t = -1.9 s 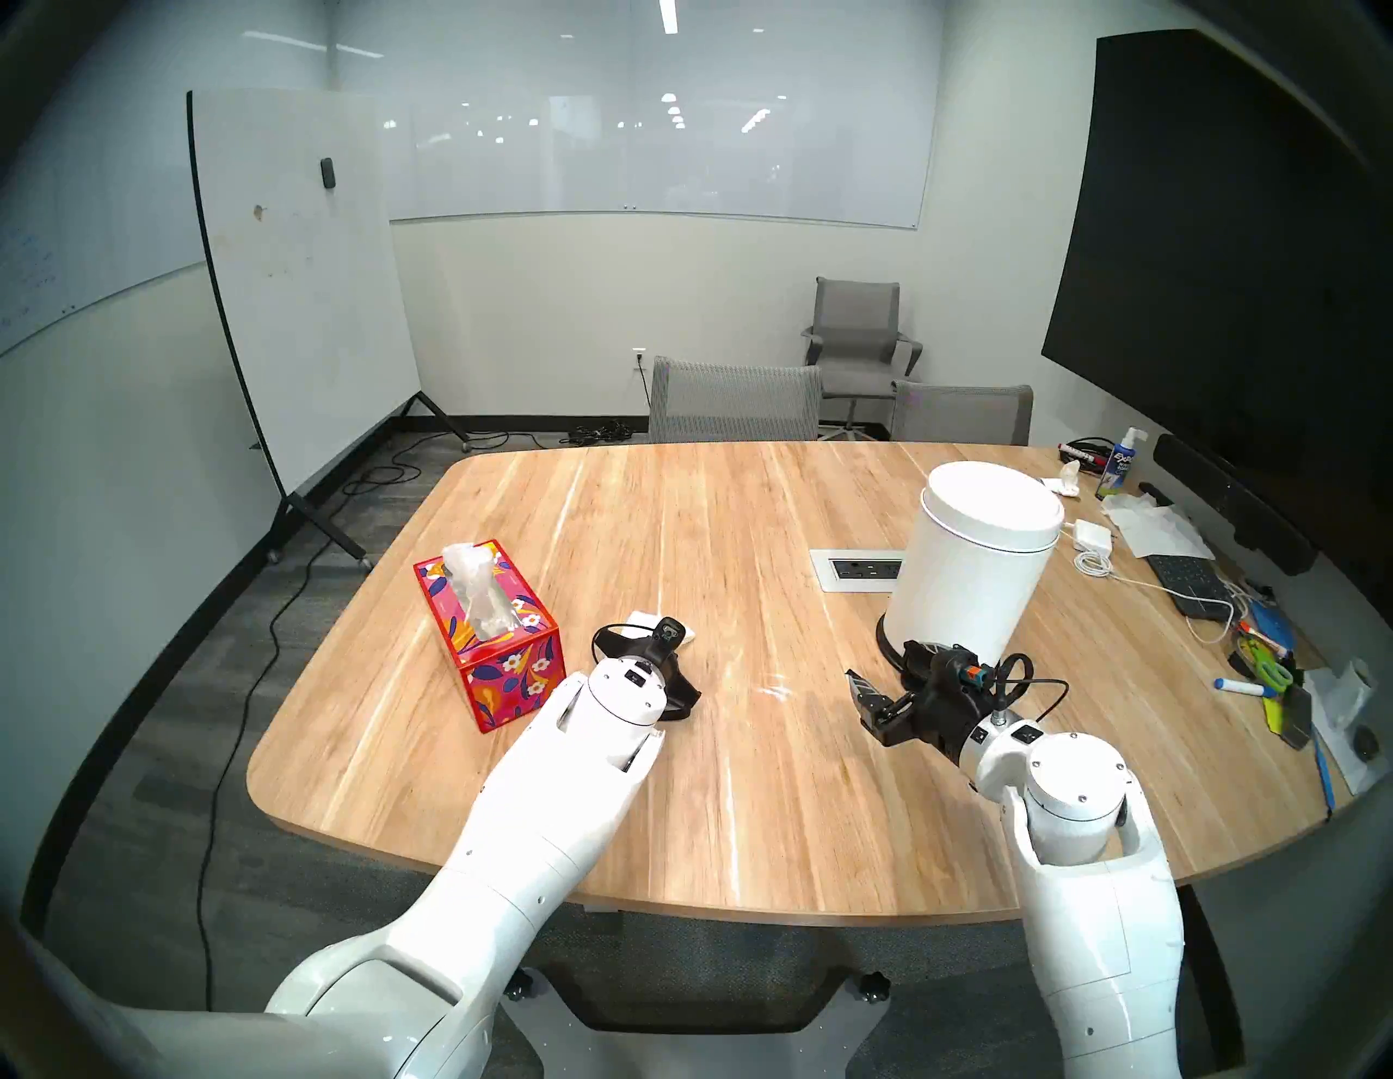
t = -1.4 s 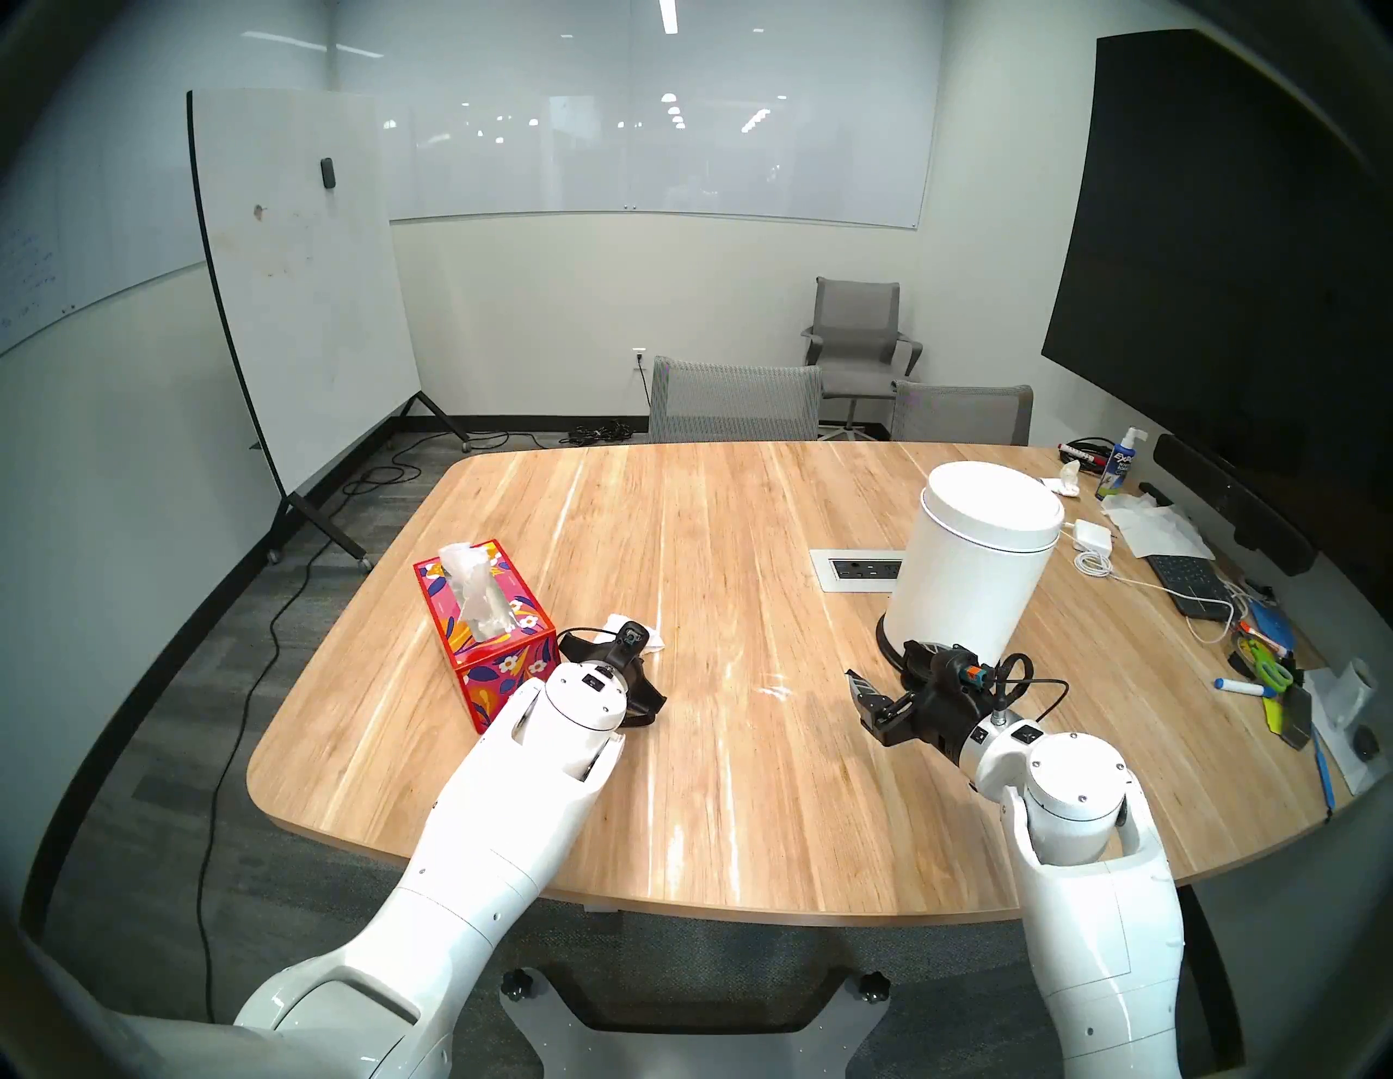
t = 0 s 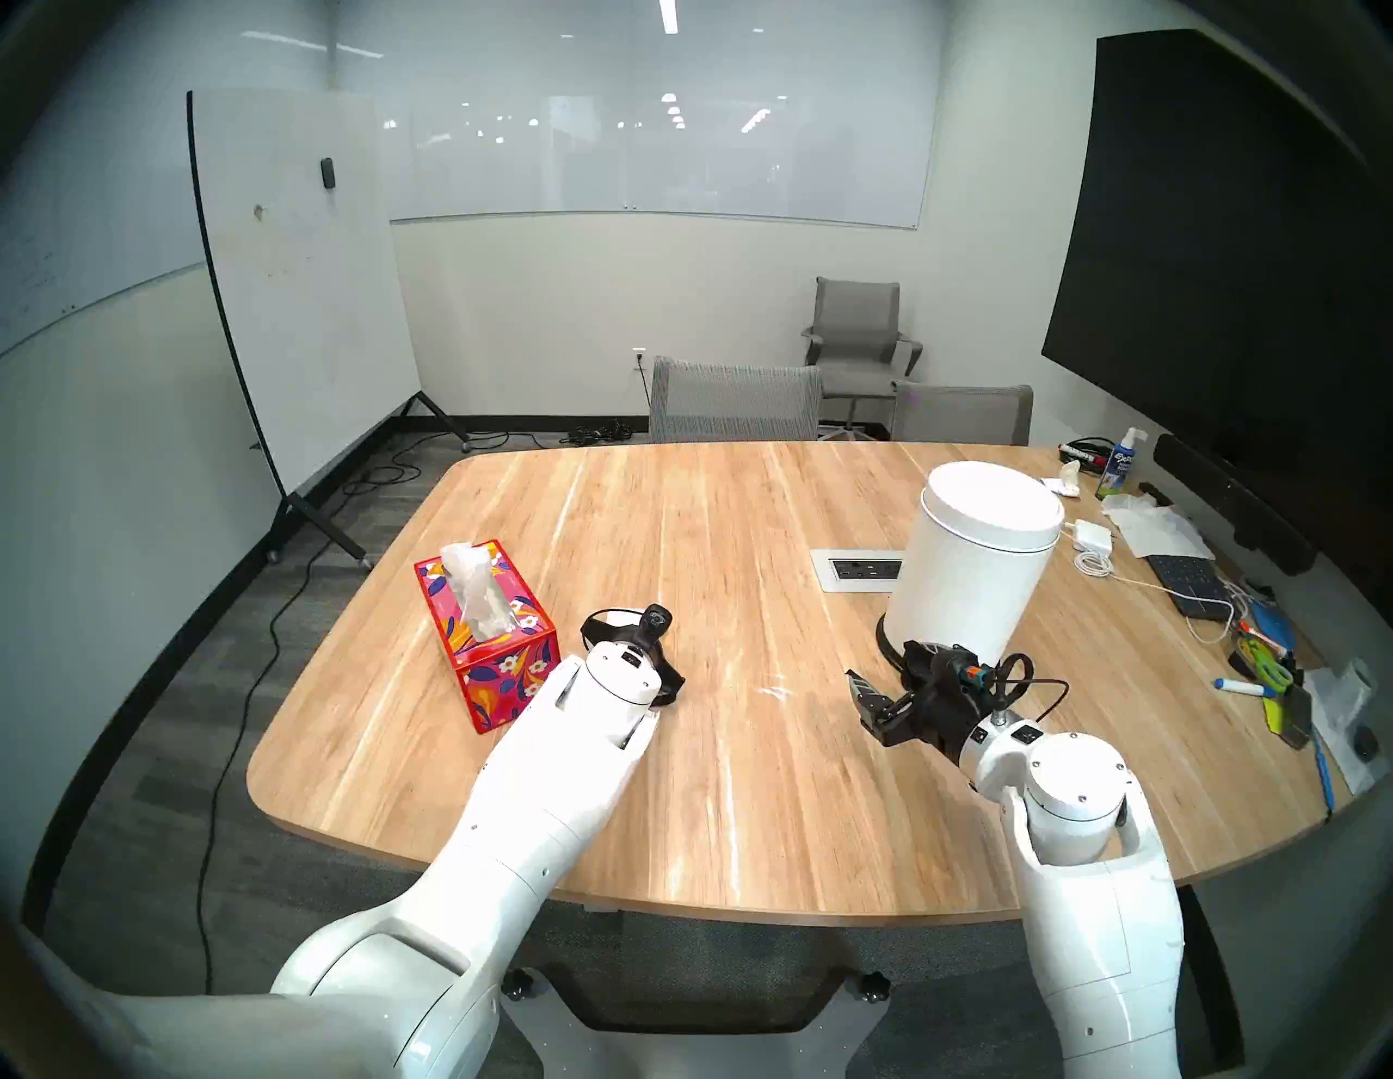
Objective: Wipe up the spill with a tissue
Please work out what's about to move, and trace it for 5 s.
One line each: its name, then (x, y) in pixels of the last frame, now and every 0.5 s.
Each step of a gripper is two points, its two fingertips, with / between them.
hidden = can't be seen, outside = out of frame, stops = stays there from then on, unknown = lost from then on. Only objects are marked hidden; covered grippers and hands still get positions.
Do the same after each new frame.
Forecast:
white tissue: (631, 646) hidden hidden (631, 600) (625, 608) (614, 620) (603, 633) (608, 634) (593, 666) (598, 671) (603, 637)
robot's left gripper: (647, 631)/(648, 632) (653, 634)/(654, 635) (654, 590)/(656, 591) (642, 553)/(644, 554) (634, 553)/(636, 554) (625, 556)/(627, 558) (603, 585)/(605, 587) (615, 565)/(618, 567) (595, 610)/(597, 613) (607, 614)/(609, 617) (607, 568)/(609, 570)
robot's right gripper: (902, 646)/(849, 672) (902, 646)/(849, 672) (902, 646)/(849, 672) (902, 646)/(849, 672) (902, 646)/(849, 673) (902, 646)/(849, 673) (902, 646)/(849, 673) (902, 646)/(849, 673) (913, 637)/(860, 663) (918, 619)/(865, 646) (921, 616)/(879, 636)

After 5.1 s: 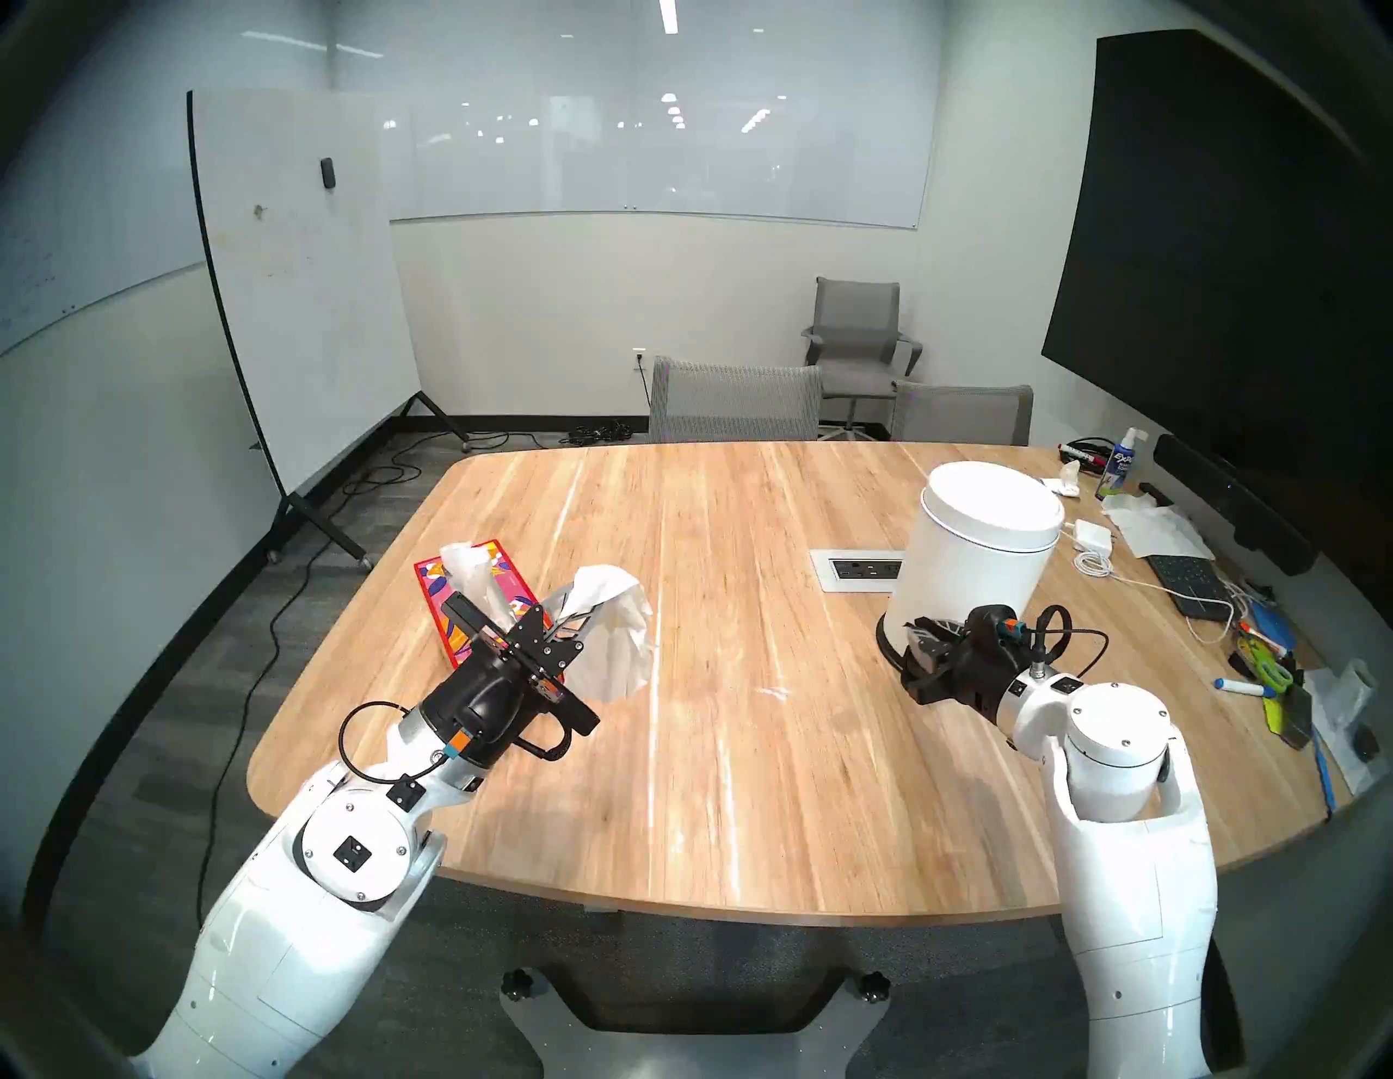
white tissue: (603, 631) (612, 650) (617, 660) (619, 658) (625, 660) (625, 661) (625, 663) (631, 663) (653, 663) (666, 663) (679, 650)
white bin lid: (995, 502) (995, 502) (995, 502) (995, 502) (995, 502) (995, 502) (995, 502) (995, 502) (1019, 424) (1014, 416) (1008, 411)
robot's left gripper: (610, 569)/(612, 571) (630, 595)/(633, 598) (629, 598)/(631, 600) (627, 594)/(629, 597) (639, 595)/(642, 597) (640, 594)/(642, 597) (637, 604)/(639, 606) (644, 603)/(646, 605) (661, 602)/(663, 604) (677, 605)/(680, 607) (687, 593)/(690, 595)
robot's right gripper: (915, 622)/(905, 626) (933, 633)/(931, 634) (921, 659)/(919, 659) (944, 670)/(942, 671) (944, 669)/(943, 670) (934, 677)/(932, 678) (928, 669)/(926, 670) (928, 666)/(927, 667) (920, 674)/(919, 674) (919, 664)/(909, 669) (917, 661)/(893, 672)

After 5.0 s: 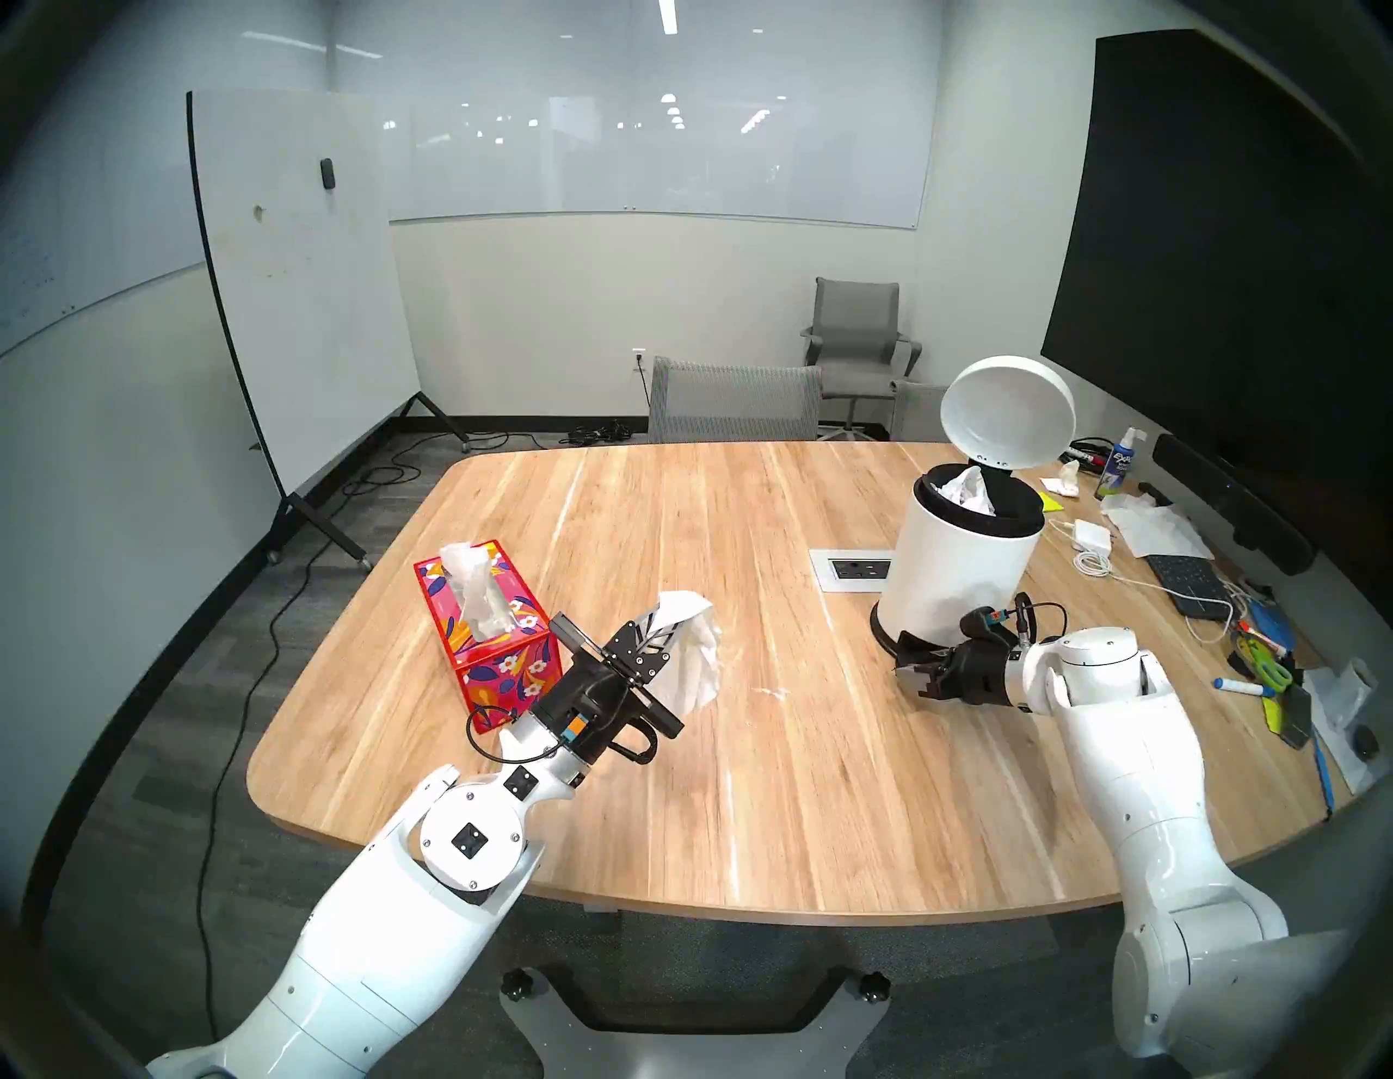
white tissue: (679, 650) (677, 650) (675, 650) (673, 653) (675, 653) (727, 626) (780, 599) (868, 589) (932, 551) (967, 514) (985, 489)
robot's left gripper: (687, 593)/(690, 595) (684, 593)/(686, 595) (682, 594)/(685, 596) (681, 595)/(683, 597) (682, 597)/(684, 599) (701, 578)/(703, 580) (775, 543)/(777, 545) (888, 530)/(890, 532) (936, 504)/(938, 506) (971, 462)/(974, 464) (996, 447)/(999, 449)

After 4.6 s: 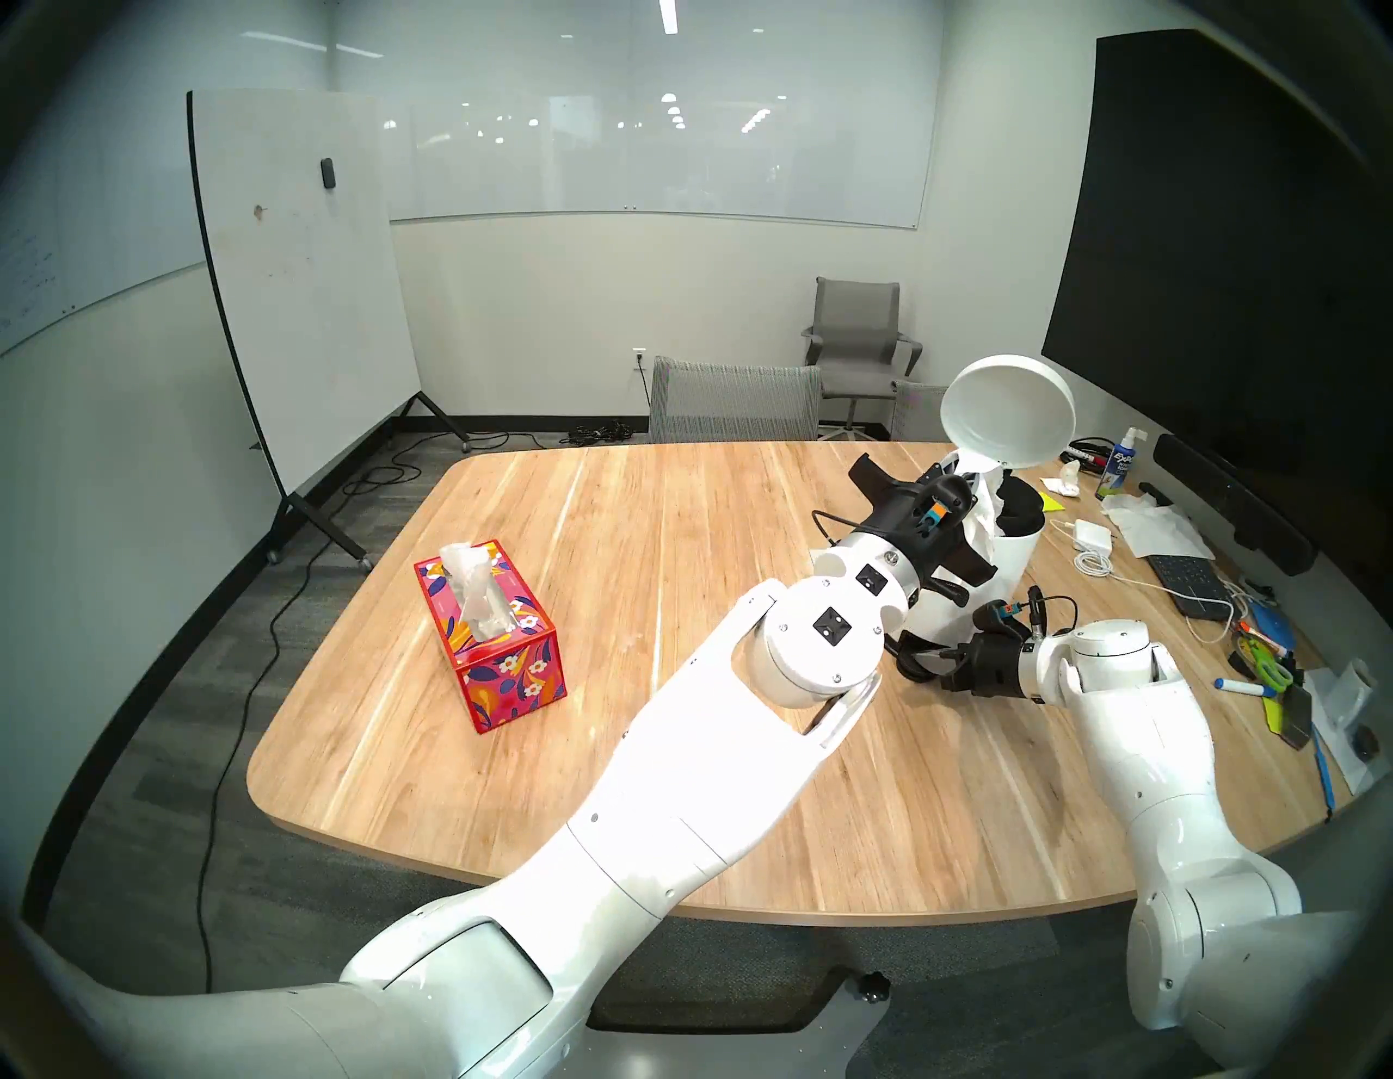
white tissue: (973, 507) (987, 484) (1002, 465) (1014, 464) (1008, 441) (1000, 445) (1007, 439) (1011, 436) (1008, 444) (1005, 452) (1003, 462)
robot's left gripper: (978, 456)/(980, 458) (999, 444)/(1001, 445) (1017, 413)/(1019, 414) (1033, 416)/(1035, 417) (1021, 383)/(1023, 385) (1022, 396)/(1024, 397) (1025, 375)/(1027, 377) (1035, 364)/(1037, 365) (1036, 366)/(1038, 367) (1022, 390)/(1024, 391) (1011, 409)/(1013, 410)

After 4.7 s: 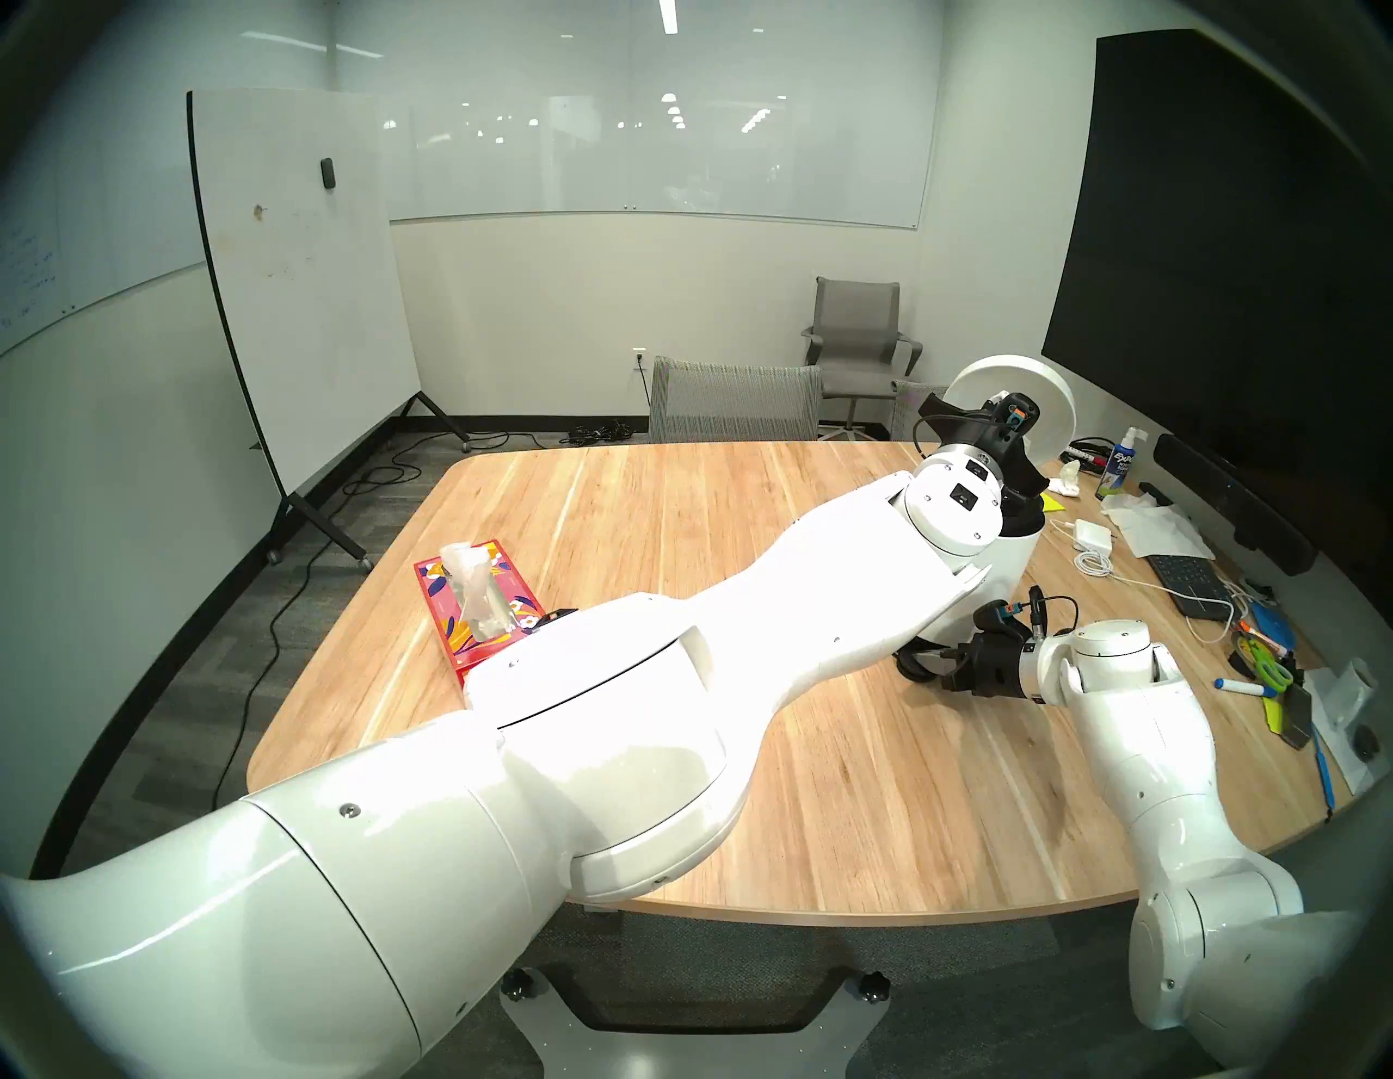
white tissue: (1003, 455) (1003, 466) (1002, 478) (1001, 489) (990, 491) (986, 491) (990, 486) (988, 474) hidden (979, 494) (981, 490)
robot's left gripper: (1016, 398)/(1018, 400) (1010, 413)/(1012, 415) (1024, 411)/(1026, 413) (1026, 444)/(1028, 446) (1013, 476)/(1015, 477) (983, 455)/(1032, 500) (981, 435)/(1031, 480) (968, 404)/(1020, 447) (959, 398)/(1011, 440) (951, 425)/(1001, 468) (950, 439)/(999, 480)

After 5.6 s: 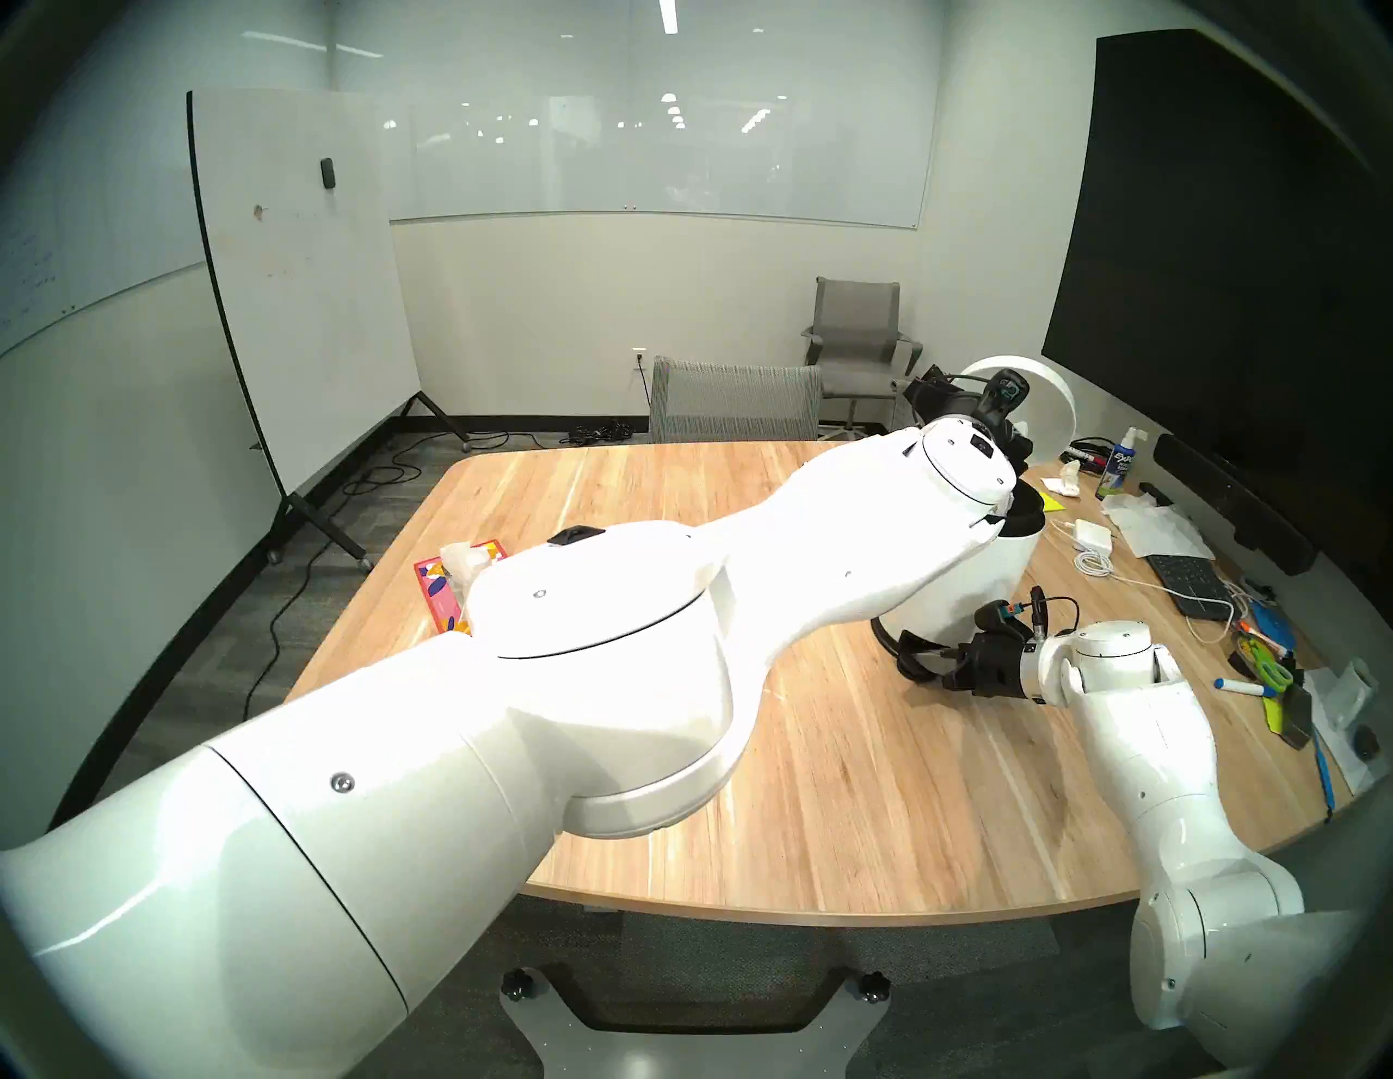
robot's left gripper: (960, 375)/(1012, 416) (962, 344)/(1016, 385) (929, 317)/(986, 353) (902, 279)/(963, 310) (792, 295)/(852, 321) (768, 280)/(835, 307) (696, 312)/(764, 338) (637, 330)/(709, 355) (628, 357)/(702, 391) (608, 371)/(682, 404) (621, 411)/(691, 446)

